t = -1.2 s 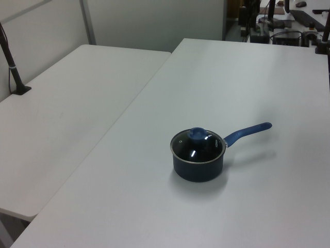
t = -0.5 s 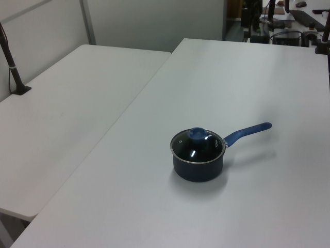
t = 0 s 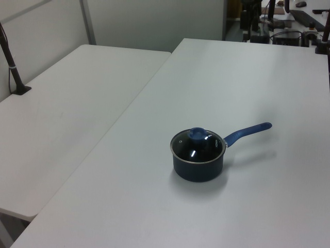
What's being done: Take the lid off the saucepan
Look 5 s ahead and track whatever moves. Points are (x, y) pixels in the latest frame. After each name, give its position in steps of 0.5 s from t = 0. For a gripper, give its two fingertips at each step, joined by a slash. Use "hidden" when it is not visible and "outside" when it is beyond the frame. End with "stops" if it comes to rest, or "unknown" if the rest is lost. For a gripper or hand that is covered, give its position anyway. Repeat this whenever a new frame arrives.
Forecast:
glass lid with blue knob: (198, 145) (198, 145) (198, 145) (198, 145) (198, 145) (198, 145) (198, 145) (198, 145) (198, 144) (199, 133) (204, 112)
gripper: (255, 31)/(247, 40) (253, 36)/(246, 45) (250, 38)/(243, 47) (234, 57)/(229, 67) (214, 98)/(206, 111) (203, 123)/(196, 138) (201, 129)/(193, 145) (200, 133)/(194, 146) (199, 133)/(194, 144) (199, 126)/(194, 137) (206, 101)/(201, 110)

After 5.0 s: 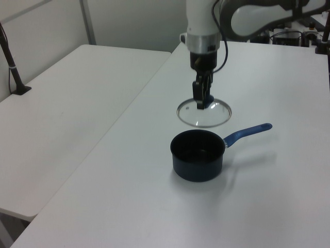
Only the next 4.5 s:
glass lid with blue knob: (204, 111) (213, 82) (219, 73) (221, 80) (221, 91) (221, 97) stops
gripper: (206, 99)/(201, 108) (214, 70)/(209, 77) (224, 59)/(219, 65) (224, 73)/(219, 80) (223, 83)/(219, 90) (223, 89)/(219, 96) (224, 89)/(219, 97) (225, 86)/(218, 96) (233, 56)/(226, 66) (241, 45)/(234, 56)

